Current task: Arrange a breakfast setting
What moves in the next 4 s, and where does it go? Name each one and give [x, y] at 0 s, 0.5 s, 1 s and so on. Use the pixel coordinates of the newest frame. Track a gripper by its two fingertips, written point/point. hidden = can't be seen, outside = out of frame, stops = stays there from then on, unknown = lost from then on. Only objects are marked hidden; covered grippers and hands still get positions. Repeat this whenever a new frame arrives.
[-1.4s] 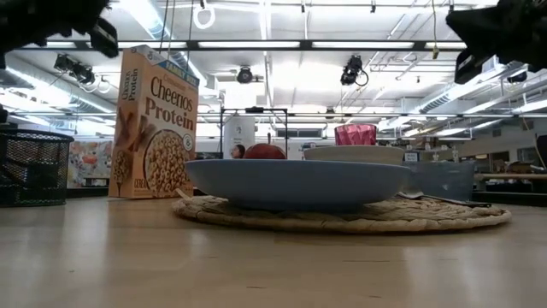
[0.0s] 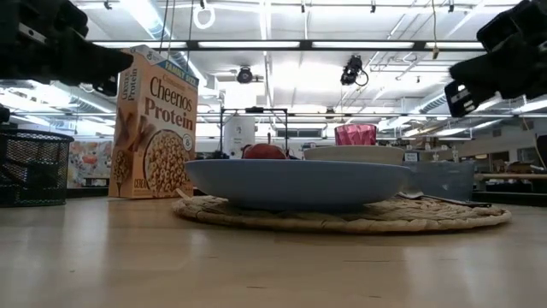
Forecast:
robot's left gripper: [135, 62]/[133, 61] [132, 81]/[130, 80] [130, 75]/[128, 74] [131, 81]/[129, 80] [136, 79]/[135, 79] [123, 53]/[119, 50] [119, 44]/[115, 42] stops
robot's right gripper: [452, 72]/[449, 74] [424, 90]/[423, 91] [436, 61]/[435, 62] [437, 70]/[436, 71] stops

